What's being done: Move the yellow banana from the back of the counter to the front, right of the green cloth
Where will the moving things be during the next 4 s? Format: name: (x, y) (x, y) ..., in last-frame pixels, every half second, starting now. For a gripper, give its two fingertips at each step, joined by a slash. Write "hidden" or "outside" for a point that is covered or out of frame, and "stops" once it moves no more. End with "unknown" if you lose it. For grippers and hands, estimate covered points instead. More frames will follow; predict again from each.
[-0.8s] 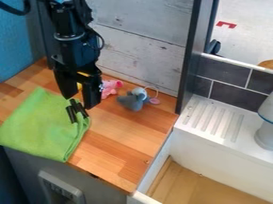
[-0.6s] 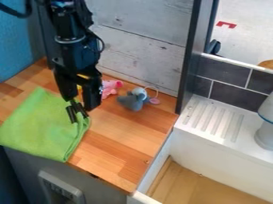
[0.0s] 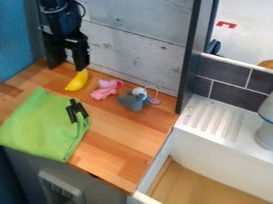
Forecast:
yellow banana: (78, 81) (78, 81) (77, 81) (76, 81) (72, 71) (71, 67) (86, 98) (94, 126) (102, 155)
black robot gripper: (57, 64)/(81, 70) (59, 67)/(82, 71) (64, 73)/(84, 77) (69, 80)/(87, 83) (67, 71)/(84, 74) (69, 67)/(85, 71) (85, 95)/(102, 101) (93, 123)/(109, 130) (102, 151)/(116, 159)

